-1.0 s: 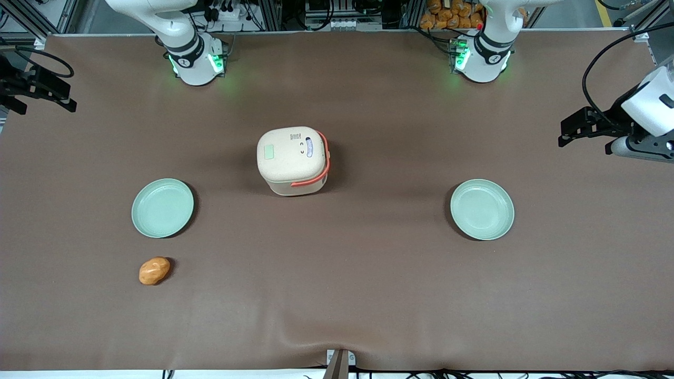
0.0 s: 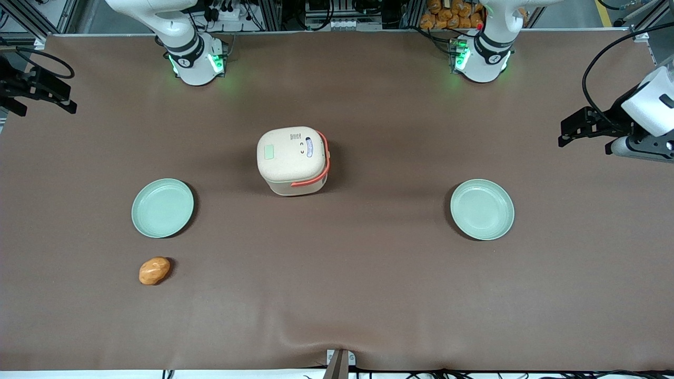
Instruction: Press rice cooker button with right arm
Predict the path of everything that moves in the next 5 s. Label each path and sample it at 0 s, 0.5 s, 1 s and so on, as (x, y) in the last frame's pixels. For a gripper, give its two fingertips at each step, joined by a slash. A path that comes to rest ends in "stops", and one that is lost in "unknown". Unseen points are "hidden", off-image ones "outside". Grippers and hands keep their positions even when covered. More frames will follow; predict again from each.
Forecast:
gripper: (28, 112)/(74, 110) (58, 122)/(102, 116) (140, 129)/(173, 123) (220, 129)/(221, 129) (247, 136)/(247, 136) (262, 140)/(263, 140) (267, 148)/(267, 148) (267, 152)/(267, 152) (269, 153)/(269, 153) (270, 154)/(270, 154) (265, 149)/(265, 149)

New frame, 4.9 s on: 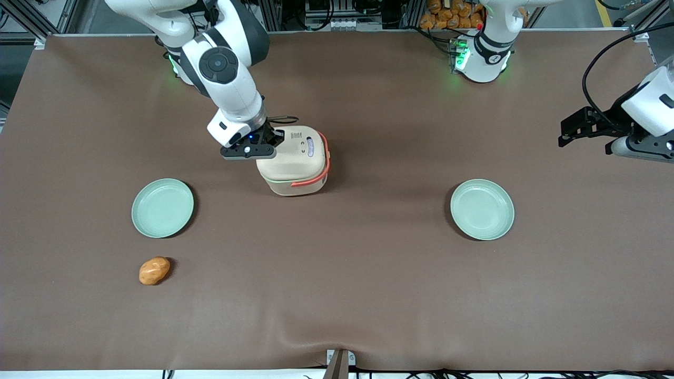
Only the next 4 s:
gripper: (268, 152)/(268, 152) (241, 142)/(243, 143) (143, 142)/(171, 141) (58, 144)/(101, 140) (44, 138)/(89, 134) (41, 138)/(86, 133) (37, 135)/(82, 131) (29, 133)/(74, 130) (22, 130)/(68, 127)

